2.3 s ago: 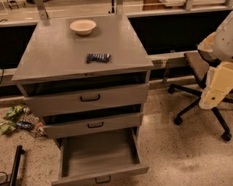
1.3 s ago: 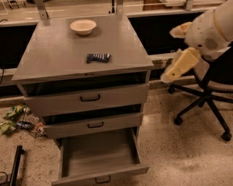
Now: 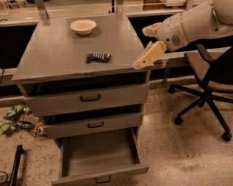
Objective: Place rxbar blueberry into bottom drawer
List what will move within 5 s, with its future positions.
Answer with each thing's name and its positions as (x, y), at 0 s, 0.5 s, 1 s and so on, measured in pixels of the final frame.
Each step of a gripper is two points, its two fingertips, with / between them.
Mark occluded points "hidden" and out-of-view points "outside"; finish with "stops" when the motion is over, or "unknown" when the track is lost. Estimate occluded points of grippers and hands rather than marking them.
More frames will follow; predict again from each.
white gripper with yellow fingers: (136, 66)/(143, 31) (126, 67)/(134, 34) (117, 68)/(127, 37) (109, 65)/(119, 36) (102, 65)/(111, 37) (99, 67)/(108, 41) (97, 68)/(106, 43) (96, 68)/(104, 45) (94, 68)/(102, 48) (94, 65)/(100, 49) (94, 62)/(98, 50)

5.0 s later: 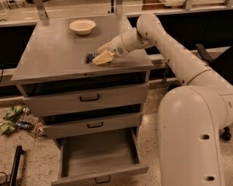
dark blue rxbar snack bar: (98, 58) (98, 57) (100, 58) (110, 58) (120, 69) (113, 80) (110, 93) (104, 111) (101, 120) (102, 129) (102, 134)
white gripper with yellow fingers: (94, 62)/(98, 50) (95, 59)/(98, 51) (97, 60)/(99, 53) (107, 61)/(108, 51) (116, 74)/(117, 61) (110, 83)/(111, 72) (107, 98)/(108, 86) (101, 115)/(102, 103) (98, 124)/(99, 112) (99, 134)/(100, 122) (99, 139)/(100, 128)

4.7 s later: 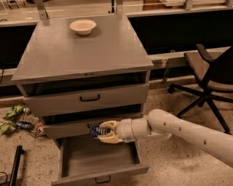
dark blue rxbar snack bar: (102, 133) (102, 135) (102, 138) (103, 144) (104, 149) (106, 151) (105, 152) (105, 156) (106, 157) (106, 158) (106, 160)
white gripper with yellow fingers: (99, 137)/(100, 126) (99, 140)/(100, 128) (99, 142)/(100, 131) (101, 149)/(101, 138) (103, 154)/(102, 143) (105, 156)/(104, 145) (104, 156)/(103, 146) (103, 160)/(104, 150) (104, 161)/(104, 151) (104, 162)/(104, 153) (104, 163)/(105, 154)

